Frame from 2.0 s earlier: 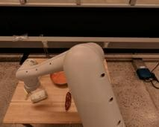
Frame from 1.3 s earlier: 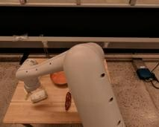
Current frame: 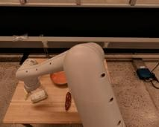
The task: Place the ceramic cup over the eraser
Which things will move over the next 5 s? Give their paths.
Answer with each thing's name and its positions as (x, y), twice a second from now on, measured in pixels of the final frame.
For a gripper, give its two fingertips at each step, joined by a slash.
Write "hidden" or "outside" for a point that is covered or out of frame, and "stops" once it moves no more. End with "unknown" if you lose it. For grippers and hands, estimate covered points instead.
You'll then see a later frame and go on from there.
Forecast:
robot's right gripper: (25, 100)/(42, 88) (25, 94)/(42, 83) (25, 83)/(41, 71) (31, 79)/(46, 68) (30, 77)/(45, 65) (30, 72)/(43, 61) (31, 72)/(44, 62) (27, 71)/(39, 62) (27, 74)/(38, 64) (29, 74)/(37, 68) (32, 71)/(33, 71)

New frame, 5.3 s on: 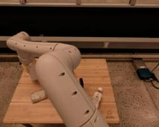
white ceramic cup: (34, 72) (37, 70) (44, 70) (53, 71) (63, 73) (71, 75) (76, 77) (79, 79) (81, 81) (81, 85) (83, 87)
robot's right gripper: (31, 69)/(32, 69) (33, 68)/(34, 67) (41, 68)/(42, 67) (50, 67)/(51, 67) (60, 70)/(61, 69) (70, 70)/(71, 70) (75, 73)/(76, 73) (79, 74)/(80, 74) (80, 77)/(81, 76) (78, 81)/(84, 79) (74, 84)/(90, 80)

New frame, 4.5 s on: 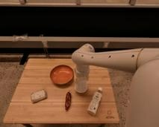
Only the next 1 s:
robot's right gripper: (78, 81)/(84, 79) (74, 84)/(90, 80) (73, 83)/(89, 79)

